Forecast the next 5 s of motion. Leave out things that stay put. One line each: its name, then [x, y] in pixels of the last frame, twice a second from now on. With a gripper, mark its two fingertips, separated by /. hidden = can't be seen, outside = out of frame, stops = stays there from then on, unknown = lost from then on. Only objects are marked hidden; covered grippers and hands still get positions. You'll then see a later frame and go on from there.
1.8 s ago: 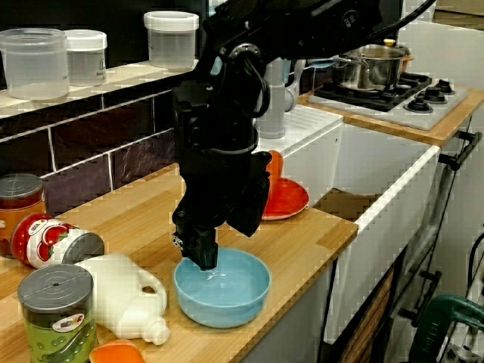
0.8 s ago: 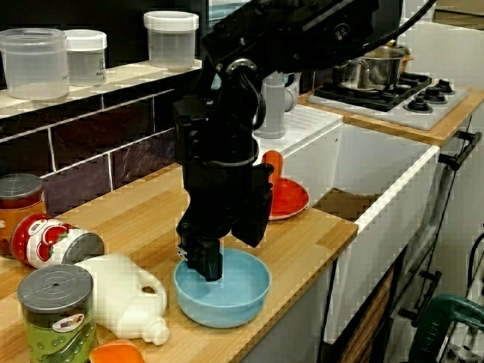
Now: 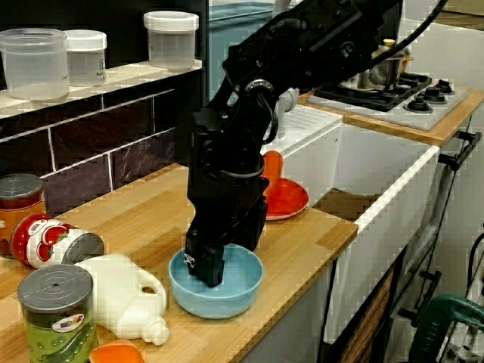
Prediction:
light blue bowl: [216, 280] [172, 264] [128, 248] [119, 237] [132, 231] [130, 231] [128, 231] [131, 234] [137, 237] [135, 240] [134, 244]
red and white tomato can: [57, 244] [38, 255] [19, 266] [8, 282] [2, 299] [5, 288] [8, 277] [9, 272] stops
green-labelled can: [58, 318] [52, 320] [46, 323] stops
white toy milk jug: [119, 296] [111, 301] [102, 305] stops
black robot gripper: [215, 286]/[250, 254] [184, 266]/[210, 244] [152, 246]/[169, 234] [145, 240]/[162, 228] [154, 242]/[177, 225] [152, 243]/[180, 222] [150, 243]/[183, 218] [154, 245]/[188, 218] [161, 248]/[195, 221] [161, 245]/[197, 217] [160, 242]/[200, 213]

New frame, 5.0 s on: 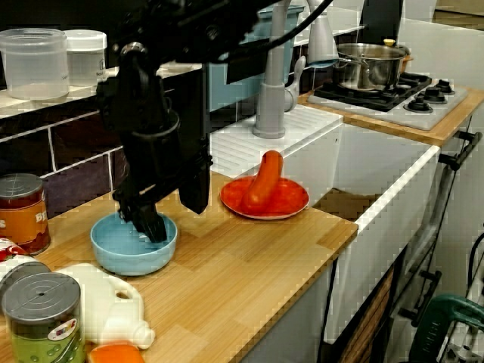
light blue bowl: [134, 244] [143, 235] [157, 227] [180, 220] [203, 212] [218, 208] [230, 206] [242, 205] [243, 205] [240, 206] [238, 207]
red plate: [264, 198] [264, 198] [266, 197] [270, 196] [274, 194] [279, 193] [289, 194] [299, 196] hidden hidden hidden
orange toy sausage: [264, 181] [264, 181] [265, 181] [268, 181] [271, 181] [275, 184] hidden hidden hidden hidden hidden
black robot gripper: [160, 242]/[200, 213] [173, 232]/[211, 204] [187, 224]/[225, 199] [205, 222]/[243, 200] [222, 220]/[260, 200] [235, 219]/[272, 200] [247, 215]/[285, 195] [259, 212]/[298, 189] [254, 213]/[293, 190] [245, 214]/[284, 193] [236, 216]/[276, 195]

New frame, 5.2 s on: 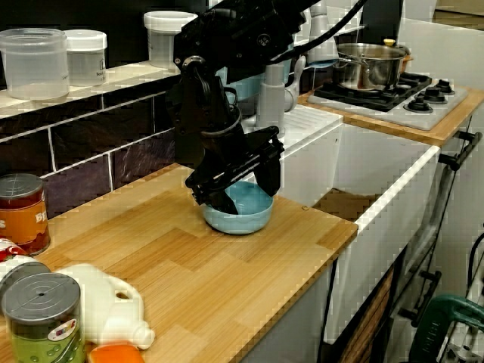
light blue bowl: [237, 207] [237, 207] [237, 207] [237, 207] [237, 207] [237, 207] [237, 207] [237, 207] [241, 205] [250, 201] [258, 196]
black robot gripper: [233, 217]/[272, 196] [233, 208]/[273, 187] [233, 199]/[273, 179] [233, 193]/[272, 174] [234, 198]/[262, 185] [234, 204]/[252, 196] [234, 210]/[243, 206] [239, 213]/[247, 208] [246, 212]/[254, 208] [255, 208]/[263, 204] [264, 203]/[271, 199]

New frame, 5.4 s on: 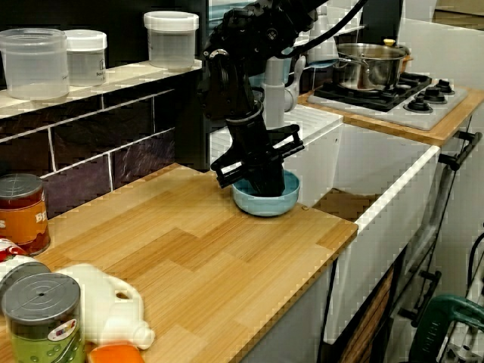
light blue bowl: [265, 192] [275, 190] [284, 189] [294, 187] [295, 186] [294, 186] [293, 185] [287, 179] [281, 172] [266, 163] [244, 152]
black robot gripper: [271, 200]/[278, 196] [278, 197]/[285, 193] [284, 194]/[292, 190] [291, 191]/[299, 187] [291, 192]/[304, 186] [290, 194]/[309, 185] [288, 197]/[315, 185] [279, 193]/[310, 178] [270, 188]/[305, 171] [252, 180]/[290, 164] [228, 170]/[270, 156]

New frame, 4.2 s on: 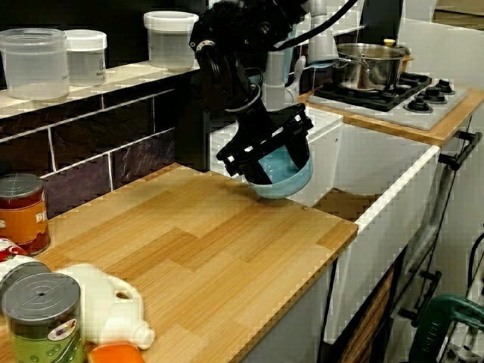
light blue bowl: [279, 169] [257, 159] [235, 148] [233, 156] [234, 180] [222, 207] [221, 214] [220, 221] [219, 228] stops
black robot gripper: [266, 187]/[302, 169] [242, 176]/[282, 160] [218, 165]/[262, 152] [215, 172]/[260, 163] [215, 195]/[260, 189] [203, 218]/[247, 214] [206, 215]/[239, 212] [209, 212]/[232, 210] [212, 209]/[225, 207] [198, 214]/[228, 206] [183, 219]/[231, 205]

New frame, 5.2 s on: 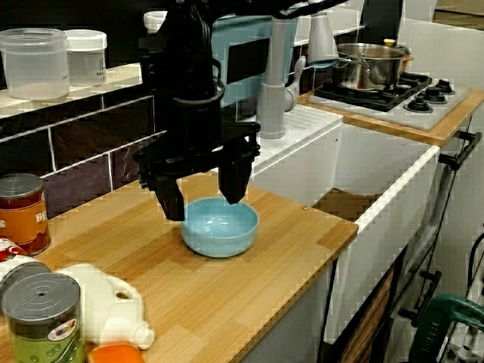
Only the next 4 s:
light blue bowl: [219, 228] [219, 228] [219, 228] [219, 228] [219, 228] [221, 226] [223, 224] [233, 208] [239, 199]
black robot gripper: [178, 221]/[232, 204] [172, 231]/[225, 210] [179, 247]/[225, 221] [178, 257]/[221, 230] [177, 267]/[218, 239] [183, 267]/[213, 244] [193, 259]/[206, 247] [204, 240]/[217, 229] [211, 229]/[224, 219]

